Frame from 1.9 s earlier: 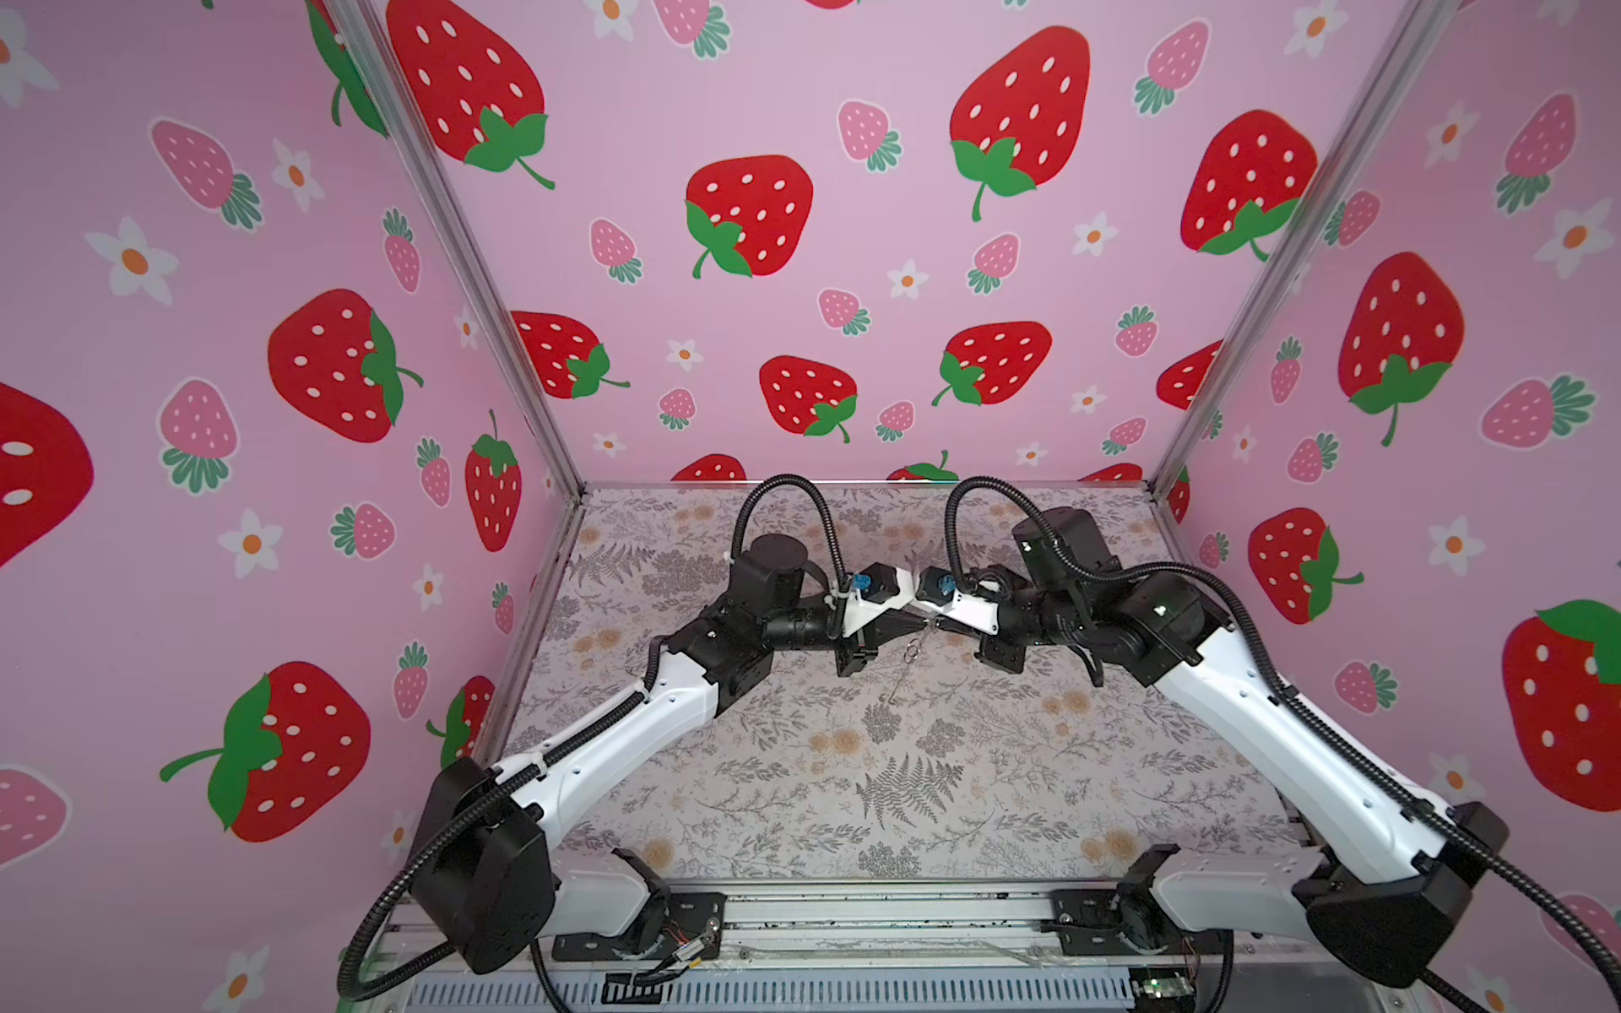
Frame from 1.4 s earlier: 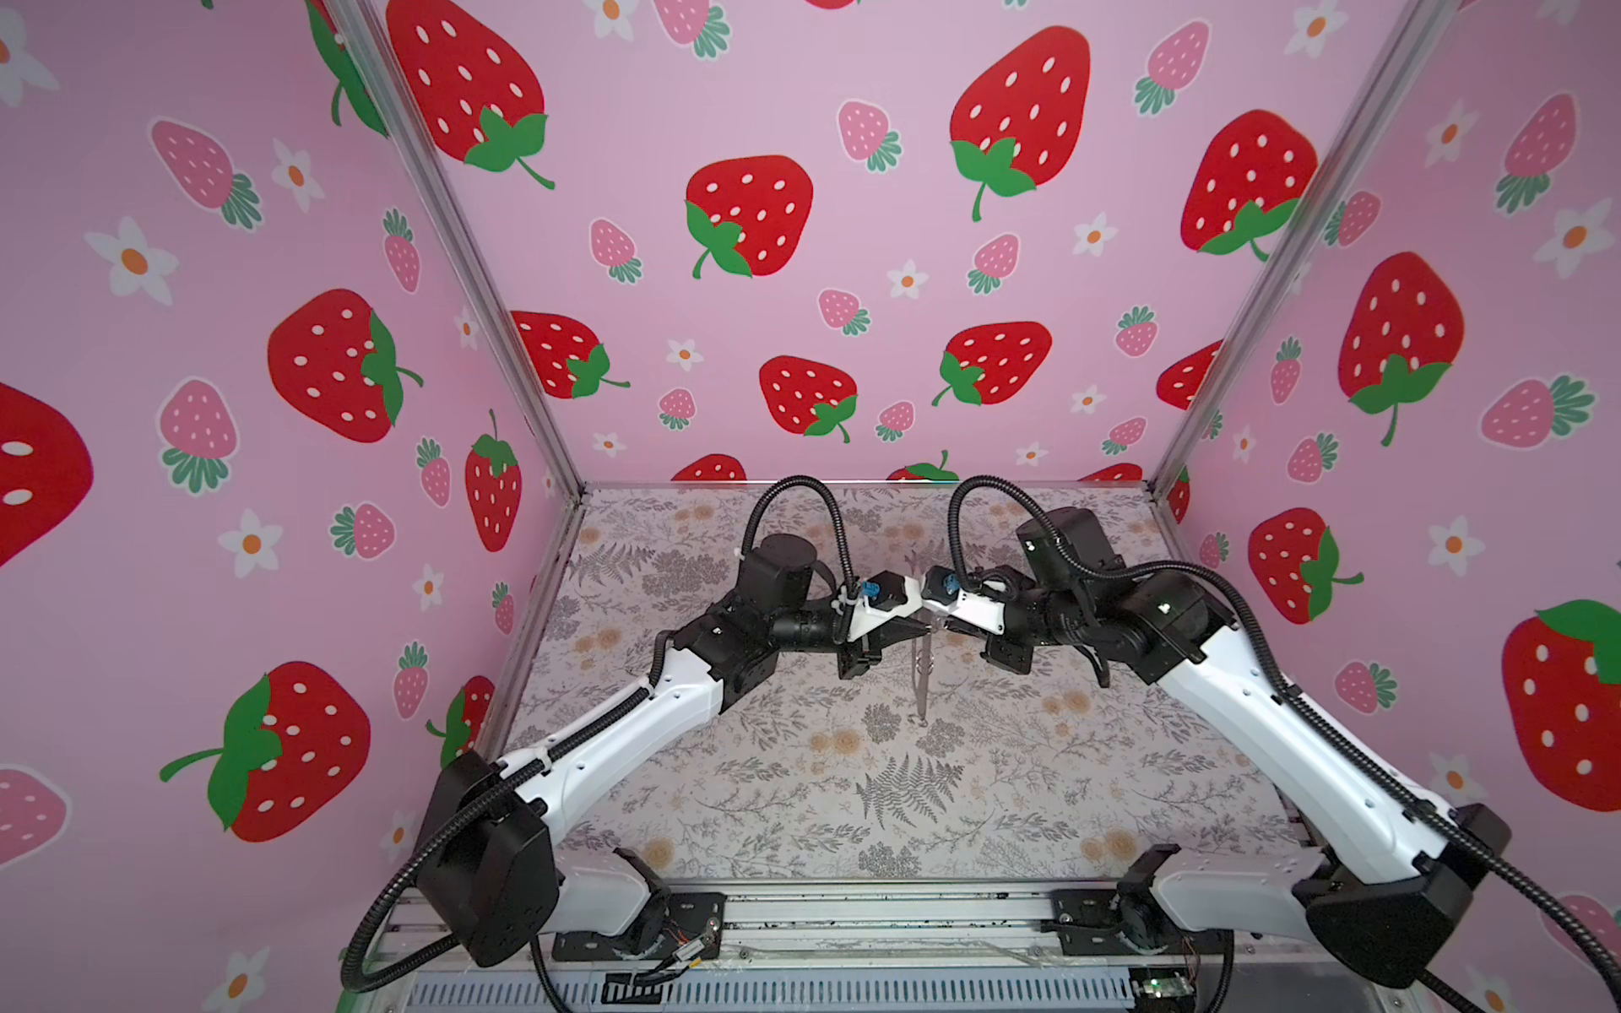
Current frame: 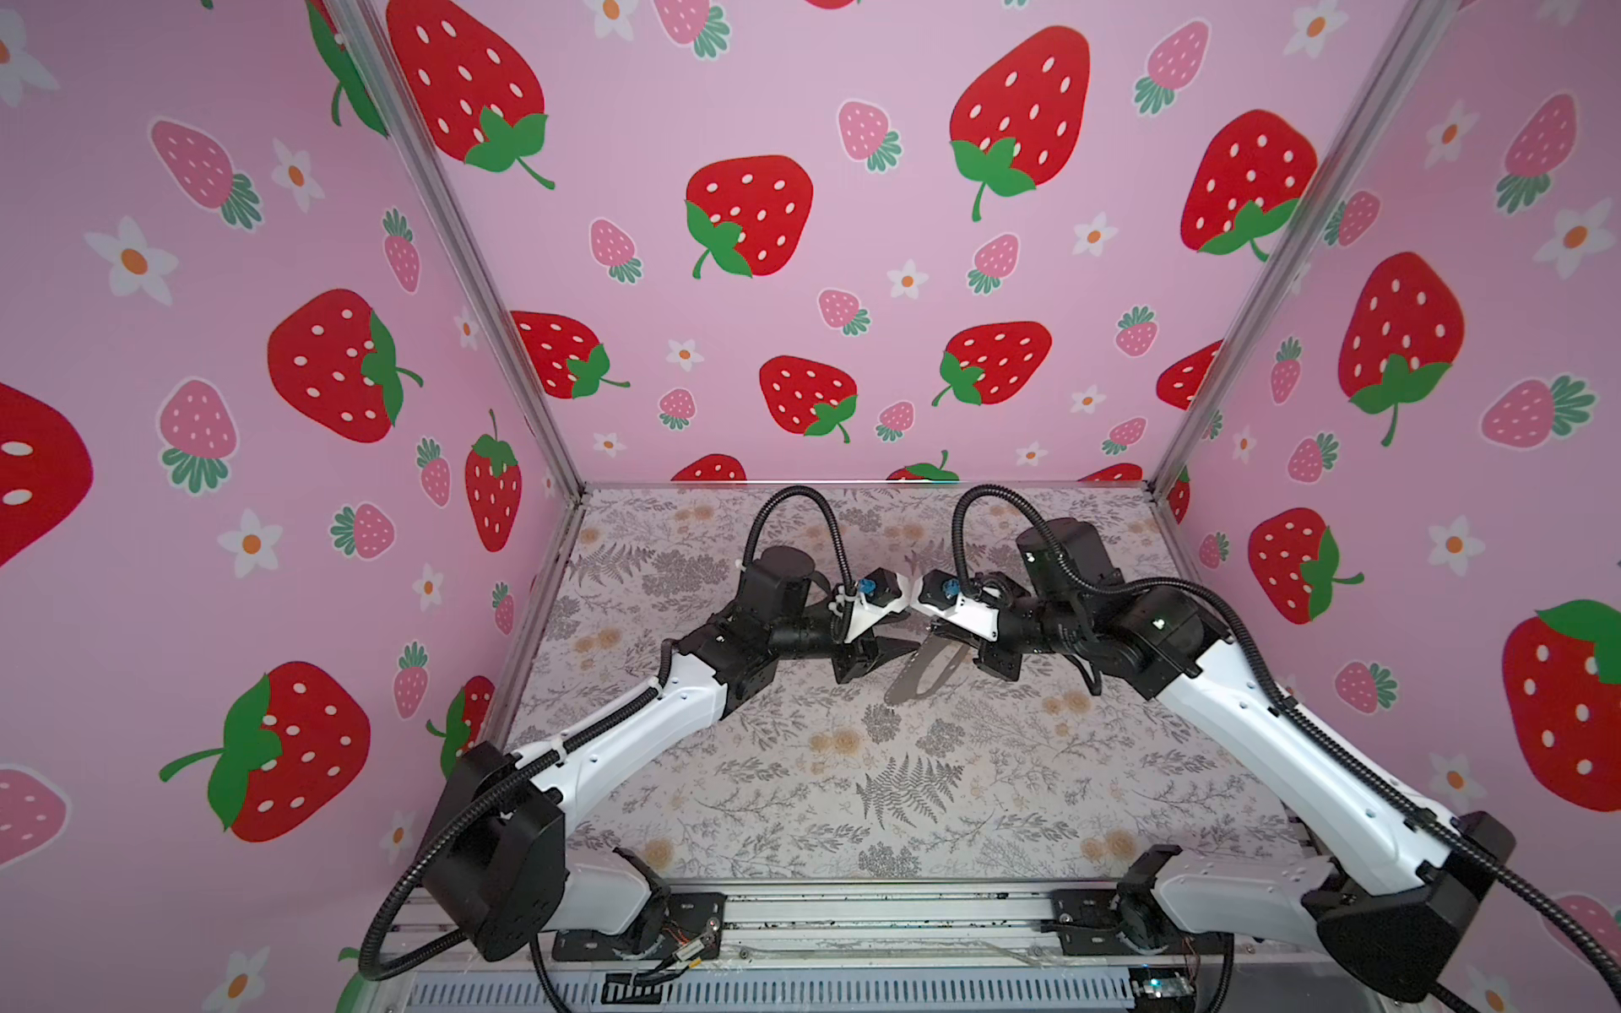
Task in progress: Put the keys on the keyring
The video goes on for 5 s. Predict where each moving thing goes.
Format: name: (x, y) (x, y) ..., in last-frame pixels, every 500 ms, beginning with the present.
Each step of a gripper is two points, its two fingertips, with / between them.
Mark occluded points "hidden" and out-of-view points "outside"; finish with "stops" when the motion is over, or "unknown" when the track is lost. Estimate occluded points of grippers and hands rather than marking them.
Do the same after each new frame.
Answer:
silver metal keyring holder: (924, 666) (912, 671) (913, 673) (912, 676) (906, 679) (904, 681) (906, 684) (909, 685) (894, 679) (912, 671) (914, 670)
robot's left gripper: (907, 615)/(915, 643) (899, 622)/(905, 647) (902, 626)/(904, 650) (899, 626)/(901, 648) (900, 632)/(899, 653) (901, 633)/(899, 654) (906, 643)/(904, 654) (905, 655)/(905, 655) (902, 642)/(902, 642) stops

